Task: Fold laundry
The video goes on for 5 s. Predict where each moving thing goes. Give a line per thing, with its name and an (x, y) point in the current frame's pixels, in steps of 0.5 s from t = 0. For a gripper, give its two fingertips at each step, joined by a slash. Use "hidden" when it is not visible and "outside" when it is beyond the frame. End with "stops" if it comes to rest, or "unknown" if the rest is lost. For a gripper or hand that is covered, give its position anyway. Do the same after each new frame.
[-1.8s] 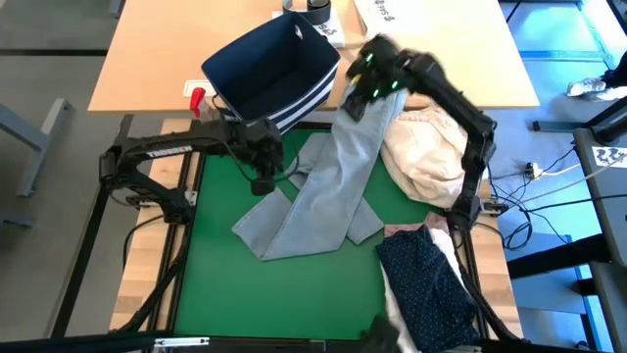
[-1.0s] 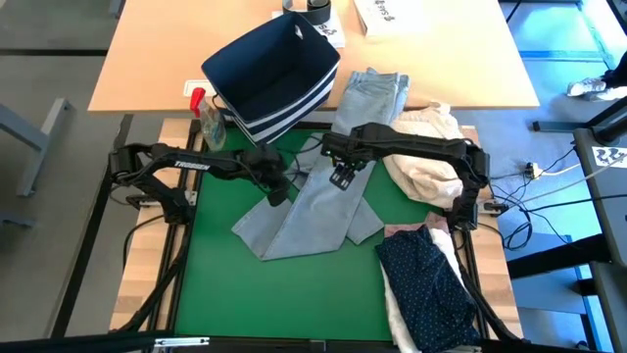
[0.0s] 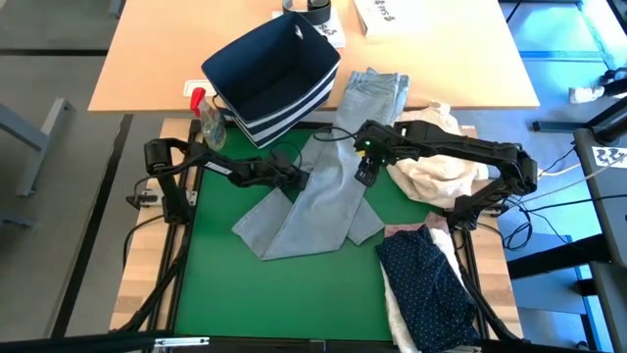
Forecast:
light blue jeans: (324, 184) (315, 187) (306, 190) (305, 190) (305, 190) (304, 191) (304, 191) (304, 192) (304, 193) (304, 197) (305, 200)
robot's left gripper: (301, 181)/(306, 182) (299, 199)/(299, 199) (267, 205)/(267, 205) (252, 205)/(254, 207) (229, 213)/(231, 218) (224, 250)/(223, 255) (230, 258)/(229, 264) (240, 272)/(240, 272) (242, 274)/(242, 274) (243, 287)/(242, 287) (271, 215)/(271, 216)
robot's right gripper: (360, 166)/(368, 154) (358, 175)/(364, 163) (348, 185)/(353, 174) (345, 189)/(349, 177) (336, 209)/(339, 197) (314, 247)/(320, 235) (315, 259)/(322, 249) (306, 283)/(311, 271) (295, 272)/(304, 265) (288, 292)/(288, 291) (293, 216)/(294, 215)

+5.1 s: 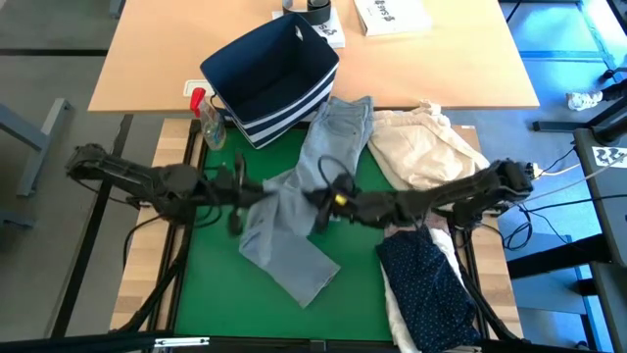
light blue jeans: (306, 200) (304, 193) (307, 189) (308, 191) (309, 190) (309, 190) (307, 192) (306, 202) (304, 213) (303, 220) (302, 224)
robot's left gripper: (276, 193)/(276, 194) (291, 135)/(291, 136) (284, 130)/(289, 137) (255, 189)/(258, 198) (243, 223)/(245, 231) (243, 231)/(244, 239) (250, 235)/(251, 240) (262, 240)/(262, 241) (269, 258)/(269, 260) (257, 280)/(254, 286) (259, 229)/(260, 236)
robot's right gripper: (300, 194)/(301, 193) (335, 122)/(336, 121) (359, 102)/(365, 98) (345, 165)/(354, 158) (311, 250)/(318, 237) (317, 263)/(326, 253) (313, 265)/(322, 255) (285, 267)/(293, 259) (276, 264)/(282, 253) (320, 231)/(330, 220) (306, 224)/(317, 214)

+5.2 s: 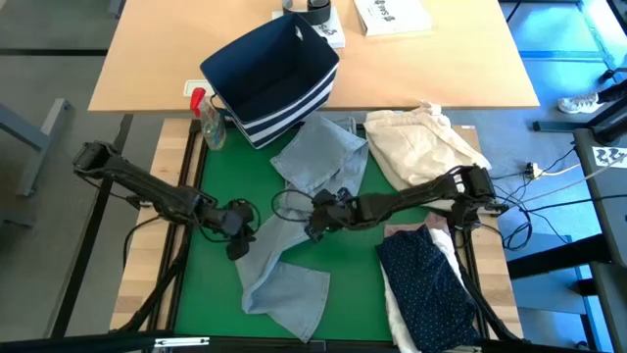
light blue jeans: (302, 224) (301, 224) (301, 225) (301, 225) (301, 226) (313, 233) (325, 243) (332, 249) (336, 251) stops
robot's right gripper: (309, 217)/(320, 206) (305, 203)/(313, 189) (294, 190)/(301, 179) (301, 191)/(302, 189) (330, 170)/(330, 170) (396, 222)/(396, 221) (448, 301)/(450, 300) (395, 288)/(409, 281) (306, 213)/(313, 197) (298, 206)/(302, 197) (347, 179)/(347, 178)

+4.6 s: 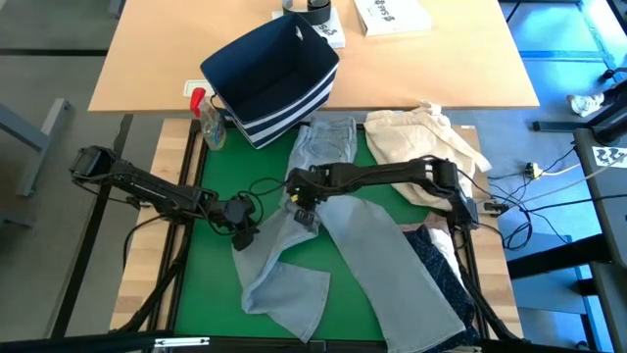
light blue jeans: (337, 251) (340, 251) (343, 253) (343, 253) (335, 254) (325, 256) (315, 258) stops
robot's left gripper: (257, 227)/(259, 232) (257, 225)/(259, 231) (258, 225)/(259, 231) (258, 223)/(260, 230) (274, 223)/(277, 232) (286, 230)/(287, 234) (235, 235)/(235, 235) (247, 235)/(249, 239) (264, 196)/(268, 204) (273, 174)/(280, 180) (289, 180)/(290, 180)
robot's right gripper: (298, 203)/(300, 199) (369, 180)/(370, 179) (393, 205)/(394, 204) (390, 208)/(391, 207) (387, 209)/(388, 208) (387, 210)/(388, 210) (379, 224)/(380, 224) (345, 242)/(347, 240) (324, 236)/(329, 223) (328, 201)/(335, 189) (334, 201)/(337, 186)

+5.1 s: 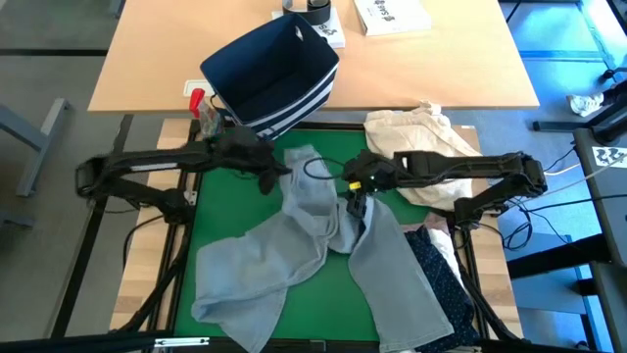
light blue jeans: (315, 255) (308, 255) (307, 262) (308, 263) (307, 263) (307, 264) (306, 264) (306, 261) (314, 265) (324, 273) (324, 274)
robot's left gripper: (291, 172)/(291, 173) (274, 175)/(274, 175) (264, 211)/(264, 212) (253, 250)/(253, 251) (246, 261)/(246, 261) (245, 260)/(245, 260) (234, 245)/(232, 250) (219, 209)/(218, 218) (216, 190)/(216, 200) (245, 197)/(246, 209) (278, 195)/(277, 206)
robot's right gripper: (337, 195)/(341, 181) (324, 167)/(329, 154) (303, 185)/(307, 172) (289, 199)/(290, 186) (265, 203)/(267, 191) (259, 219)/(260, 210) (262, 200)/(262, 200) (284, 196)/(284, 195) (320, 212)/(320, 210) (335, 224)/(335, 222) (335, 228)/(335, 226)

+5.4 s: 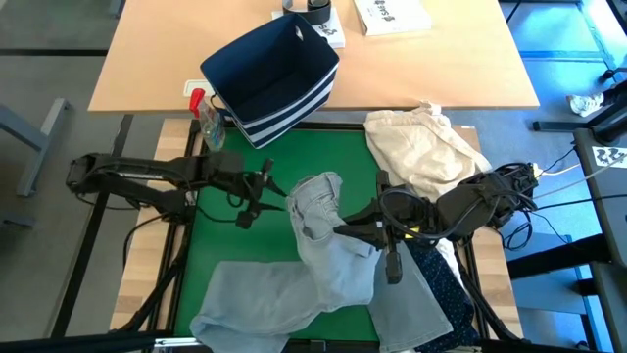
robot's left gripper: (289, 198)/(285, 209) (298, 183)/(297, 193) (301, 216)/(297, 223) (278, 215)/(278, 215) (270, 203)/(268, 208) (275, 203)/(275, 213) (291, 200)/(291, 210) (304, 195)/(301, 209) (302, 212)/(295, 224) (294, 231)/(286, 242) (290, 219)/(290, 220)

